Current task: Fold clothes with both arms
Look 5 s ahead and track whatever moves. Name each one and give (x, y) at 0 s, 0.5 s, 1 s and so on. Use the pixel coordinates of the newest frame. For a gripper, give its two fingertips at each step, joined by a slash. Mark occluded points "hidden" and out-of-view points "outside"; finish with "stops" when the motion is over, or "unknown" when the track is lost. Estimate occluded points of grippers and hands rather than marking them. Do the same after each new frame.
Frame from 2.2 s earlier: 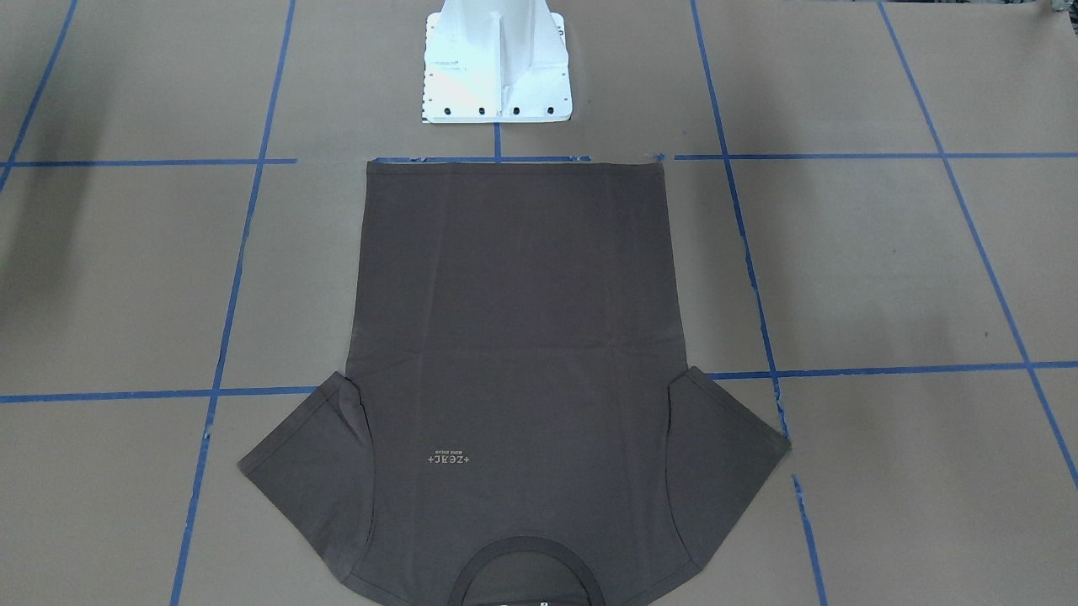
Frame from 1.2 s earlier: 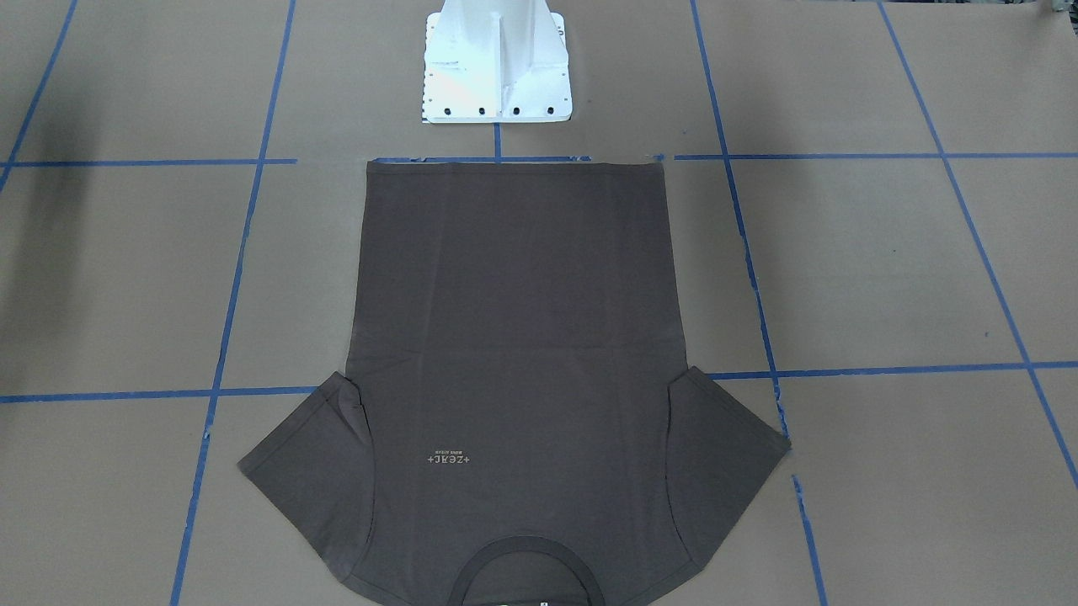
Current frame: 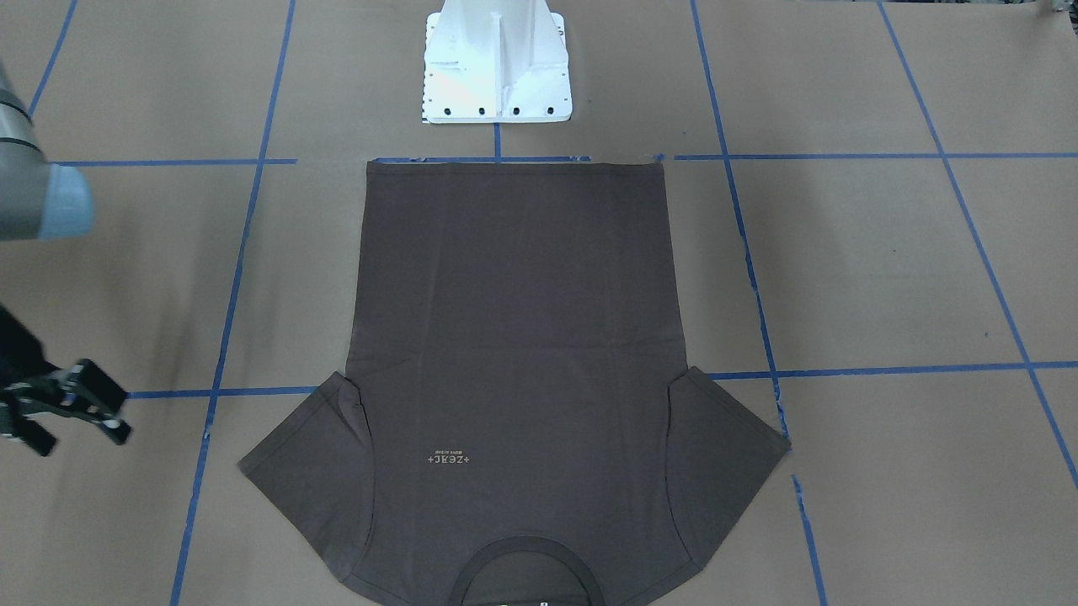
robot's left gripper: outside outside outside outside outside outside outside outside outside (1064, 321)/(984, 280) (897, 384)/(838, 364)
robot's right gripper: (126, 439)/(56, 450) (248, 458)/(197, 460) (267, 468)/(224, 469) (271, 468)/(230, 468) (270, 468)/(233, 468) (267, 473)/(266, 473) (336, 471)/(335, 471) (407, 457)/(405, 457) (432, 464)/(393, 457) (364, 474)/(288, 471) (146, 453)/(62, 470)

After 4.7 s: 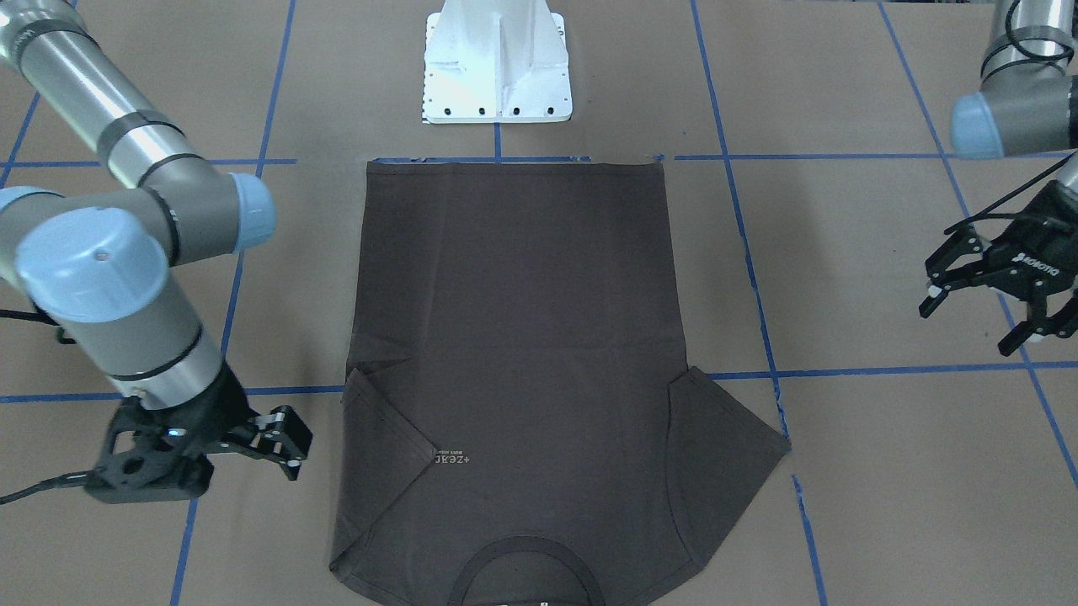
robot's left gripper: (1000, 348)/(926, 313) (857, 400)/(809, 388) (804, 443)/(773, 439) (795, 451)/(766, 448) (789, 449)/(761, 446) (772, 447)/(769, 447) (745, 453)/(744, 452) (655, 433)/(654, 433) (638, 423)/(629, 424) (671, 403)/(609, 398) (688, 347)/(625, 336)
robot's right gripper: (299, 473)/(219, 477) (78, 435)/outside (2, 412)/outside outside outside outside outside outside outside (76, 382)/outside (251, 283)/(187, 287)

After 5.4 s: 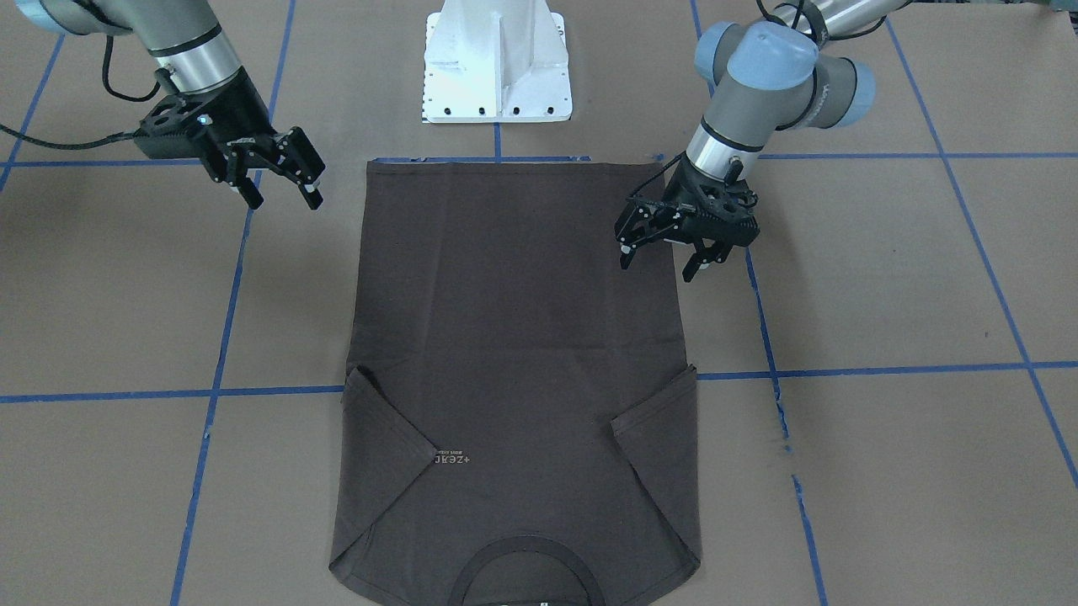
robot's left gripper: (683, 280)/(625, 267) (682, 198)/(635, 191) (668, 175)/(636, 174) (666, 174)/(637, 174) (667, 175)/(639, 174) (668, 176)/(640, 176) (661, 177)/(644, 177) (653, 177)/(652, 177) (650, 175)/(650, 175) stops
robot's right gripper: (317, 206)/(262, 206) (343, 149)/(301, 147) (348, 144)/(306, 142) (349, 144)/(306, 142) (349, 144)/(306, 142) (349, 144)/(306, 142) (348, 144)/(306, 142) (350, 144)/(308, 142) (375, 154)/(345, 148) (397, 163)/(371, 157) (388, 167)/(361, 160)

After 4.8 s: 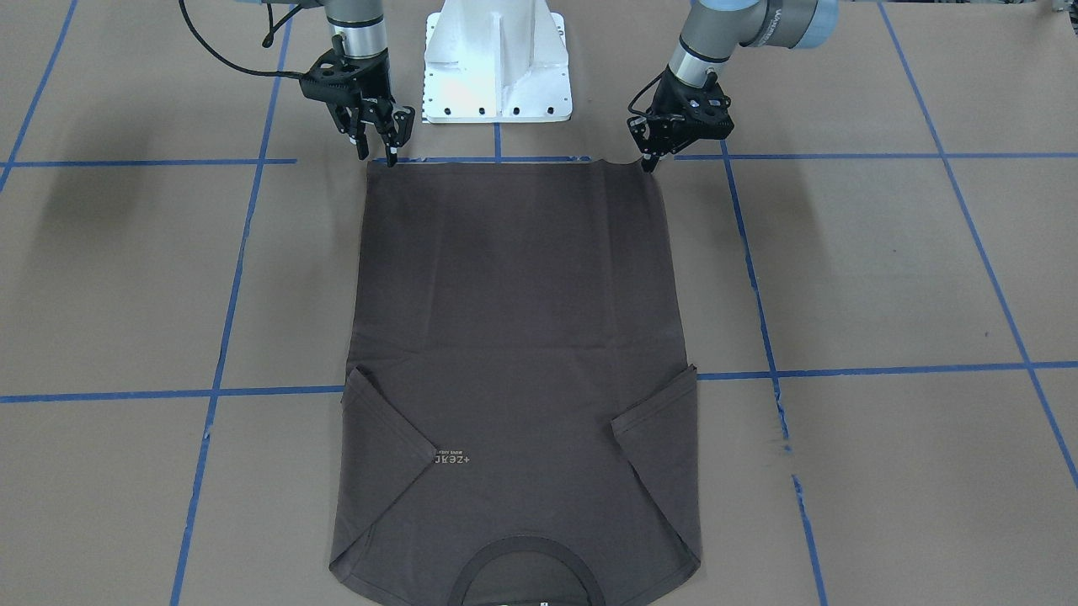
dark brown T-shirt: (517, 391) (517, 391) (516, 376) (513, 334) (511, 293) (515, 298) (521, 309) (526, 320) (529, 325) stops
robot's left gripper: (645, 171)/(645, 171) (644, 170)/(644, 170) (644, 170)/(643, 170) (639, 164)/(639, 164) (632, 59)/(631, 58) (640, 10)/(639, 10) (653, 127)/(652, 127) (683, 234)/(683, 234) (708, 341)/(707, 341) (712, 373)/(711, 373) (713, 377)/(712, 377)
robot's right gripper: (392, 165)/(366, 159) (383, 172)/(358, 165) (378, 174)/(366, 170) (373, 171)/(371, 171) (334, 85)/(333, 85) (324, 54)/(322, 54) (349, 159)/(348, 158) (363, 272)/(361, 272) (363, 347)/(362, 346) (359, 360)/(358, 359) (350, 373)/(348, 373)

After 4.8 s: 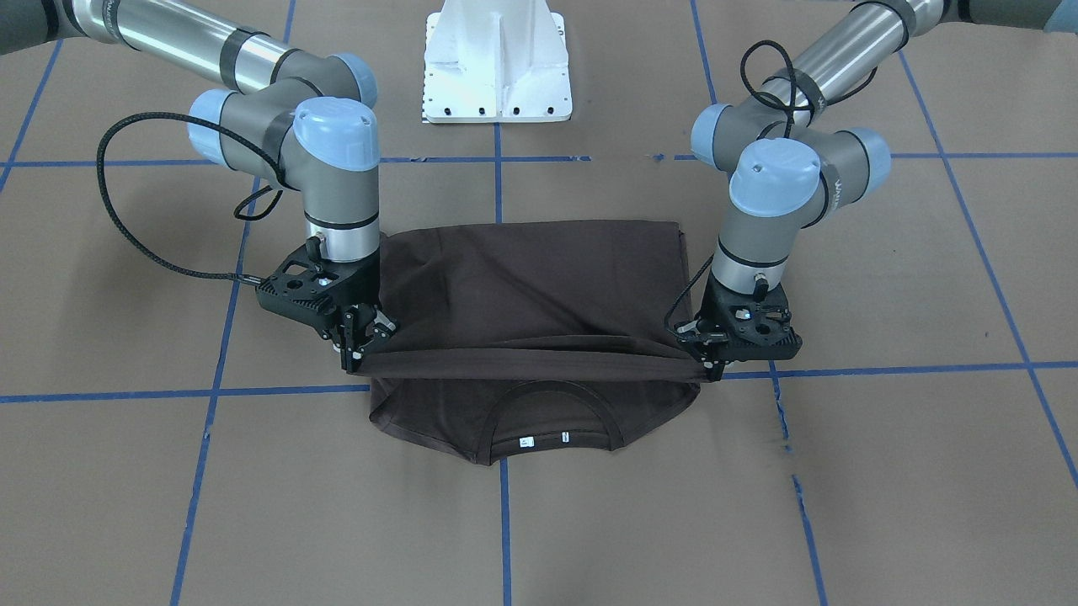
dark brown T-shirt: (532, 332) (532, 332) (532, 332) (532, 332) (532, 332) (532, 332) (533, 332) (534, 332) (568, 361) (600, 411) (619, 432)
robot's left gripper: (713, 376)/(712, 376) (715, 377)/(713, 377) (743, 357)/(700, 350) (767, 305)/(710, 293) (712, 256)/(679, 250) (684, 239)/(654, 234) (666, 233)/(654, 231) (665, 233)/(664, 233) (728, 306)/(726, 306) (776, 462)/(774, 462) (830, 527)/(828, 527)
robot's right gripper: (353, 367)/(351, 367) (351, 379)/(348, 378) (368, 379)/(327, 370) (375, 373)/(309, 362) (374, 374)/(308, 362) (371, 374)/(305, 362) (370, 374)/(304, 362) (369, 374)/(303, 362) (370, 374)/(304, 362) (373, 372)/(307, 359) (379, 366)/(314, 354)

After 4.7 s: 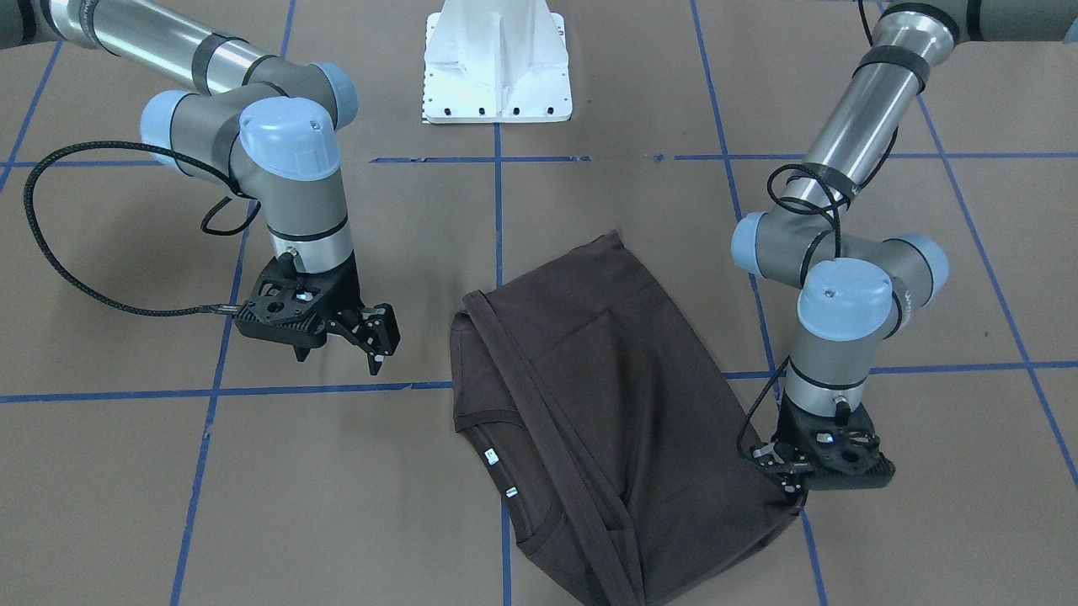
dark brown T-shirt: (610, 429) (623, 434) (636, 438) (650, 443) (650, 443) (650, 443) (649, 440) (619, 420) (547, 375) (474, 331) (470, 328)
robot's left gripper: (796, 498)/(794, 498) (842, 528)/(830, 527) (856, 503)/(790, 491) (859, 493)/(784, 480) (858, 493)/(784, 479) (860, 491)/(787, 478) (862, 489)/(788, 476) (856, 489)/(782, 475) (849, 488)/(775, 473) stops
robot's right gripper: (374, 370)/(308, 358) (388, 361)/(324, 349) (456, 391)/(402, 377) (507, 423)/(466, 412) (515, 421)/(475, 411) (510, 418)/(481, 411) (498, 413)/(497, 413) (475, 360)/(474, 360) (399, 268)/(398, 268) (357, 239)/(356, 239) (383, 224)/(349, 227)

